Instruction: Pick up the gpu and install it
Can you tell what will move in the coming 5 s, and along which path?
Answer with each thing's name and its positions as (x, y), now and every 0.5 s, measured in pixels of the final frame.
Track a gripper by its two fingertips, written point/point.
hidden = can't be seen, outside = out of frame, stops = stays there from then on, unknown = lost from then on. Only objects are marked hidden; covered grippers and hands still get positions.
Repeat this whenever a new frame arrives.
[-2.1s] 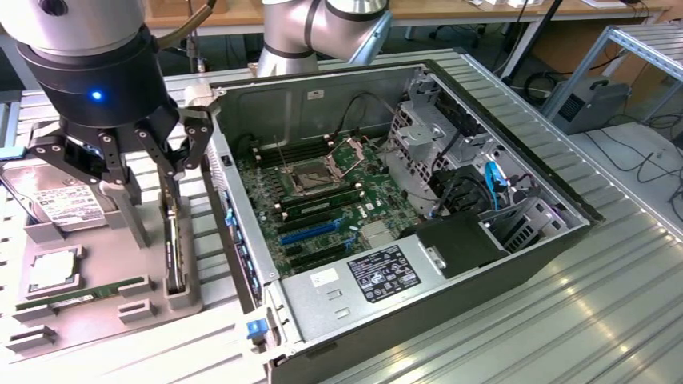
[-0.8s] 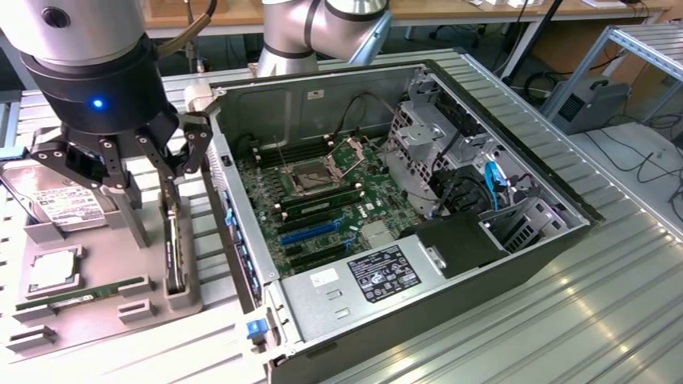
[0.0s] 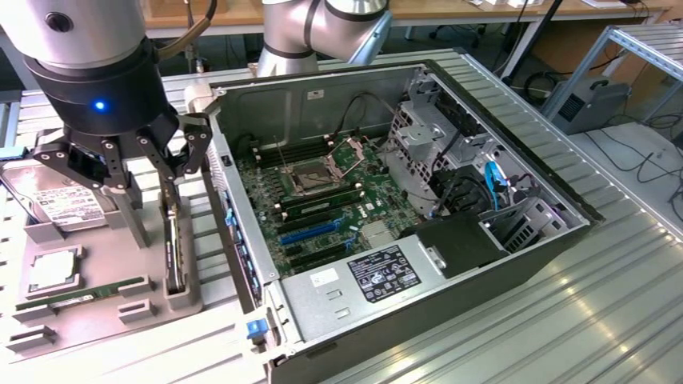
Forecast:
gripper: (175, 198)/(142, 204) (175, 198)/(142, 204) (176, 198)/(143, 204) (176, 199)/(143, 205) (176, 201)/(144, 207) (177, 203)/(145, 209) (177, 204)/(146, 210) (178, 205)/(146, 211) (178, 205)/(147, 211) (179, 207)/(148, 212) (184, 222)/(155, 228)

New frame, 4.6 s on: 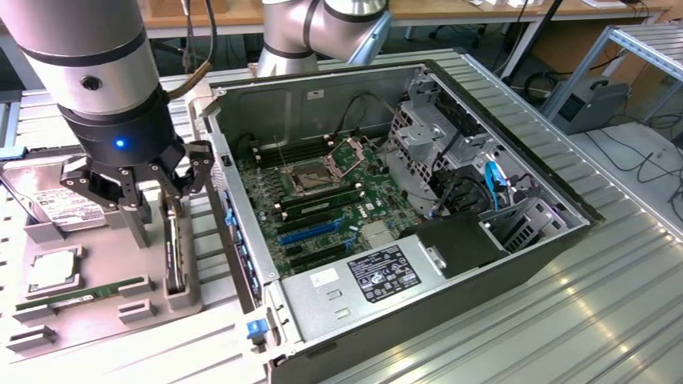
gripper: (179, 208)/(149, 214) (185, 225)/(157, 231) (187, 231)/(160, 237) (187, 230)/(160, 236) (187, 230)/(161, 236) (187, 231)/(161, 236) (188, 232)/(162, 237) (188, 232)/(162, 237) (186, 232)/(164, 237) stops

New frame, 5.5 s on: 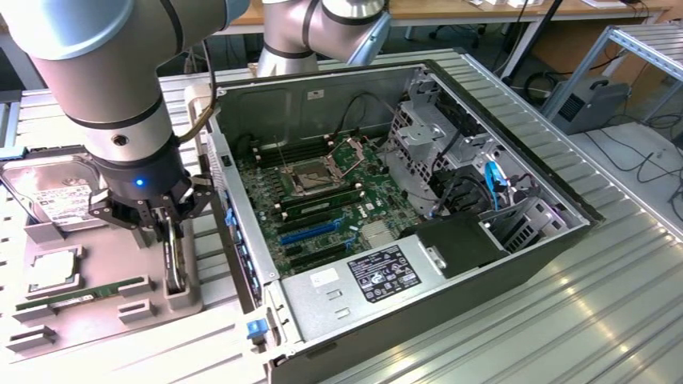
graphics card: (173, 249) (173, 248) (173, 247) (172, 246) (171, 244) (171, 242) (170, 240) (169, 237) (168, 235) stops
gripper: (182, 233)/(168, 236) (182, 233)/(168, 236) (181, 233)/(168, 236) (181, 231)/(167, 234) (180, 230)/(167, 233) (180, 228)/(166, 231) (179, 226)/(165, 229) (178, 224)/(164, 226) (177, 221)/(163, 224) (176, 218)/(162, 220) (175, 215)/(161, 218)

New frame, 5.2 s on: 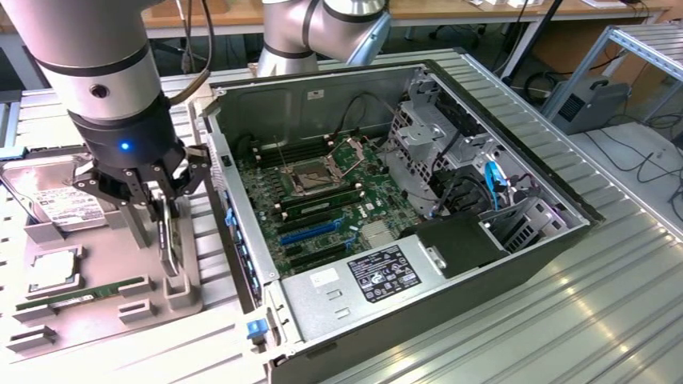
graphics card: (166, 229) (166, 226) (165, 223) (163, 220) (163, 216) (161, 213) (159, 209) (158, 205) (157, 201) (155, 197) (153, 193)
gripper: (175, 214)/(160, 217) (174, 211)/(159, 214) (173, 208)/(158, 211) (172, 205)/(157, 208) (171, 202)/(155, 205) (169, 198)/(154, 201) (168, 194)/(152, 197) (167, 190)/(151, 193) (165, 187)/(149, 189) (164, 183)/(148, 185) (163, 179)/(146, 181)

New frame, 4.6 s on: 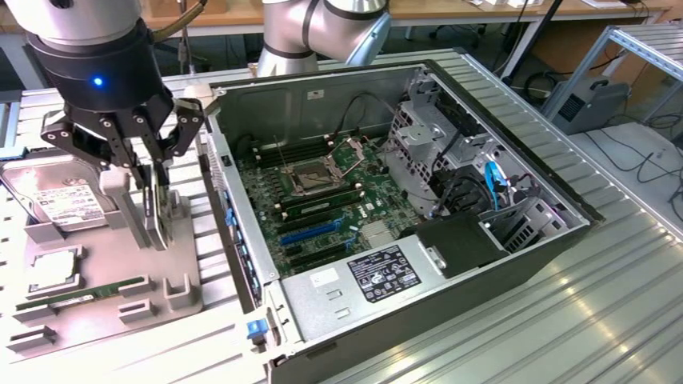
graphics card: (155, 196) (153, 192) (152, 188) (150, 183) (148, 178) (146, 173) (144, 169) (142, 163) (140, 159) stops
gripper: (164, 182)/(147, 185) (162, 178)/(146, 180) (161, 173)/(144, 175) (159, 168)/(142, 170) (157, 163)/(140, 165) (155, 156)/(137, 159) (153, 151)/(135, 154) (151, 145)/(133, 148) (150, 141)/(131, 144) stops

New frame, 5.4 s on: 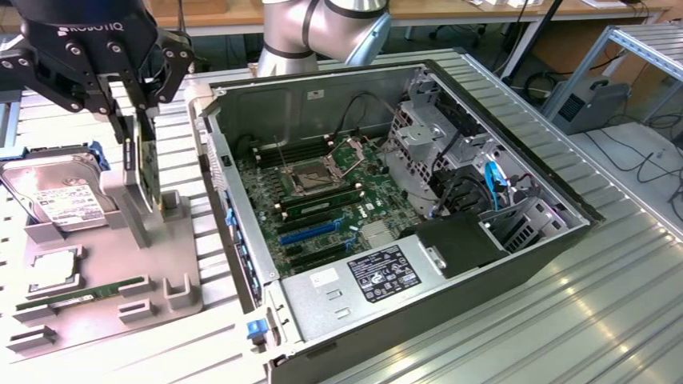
graphics card: (139, 156) (145, 155) (152, 153) (160, 152) (170, 150) (179, 148) (189, 145) (198, 144) (206, 142) (214, 141) (222, 139)
gripper: (148, 137)/(129, 140) (153, 136)/(134, 139) (160, 135)/(141, 138) (169, 134)/(150, 136) (178, 132)/(160, 135) (187, 131)/(169, 133) (198, 129)/(180, 131) (206, 128)/(189, 130) (214, 126)/(197, 128) (222, 125)/(205, 127) (229, 124)/(213, 126)

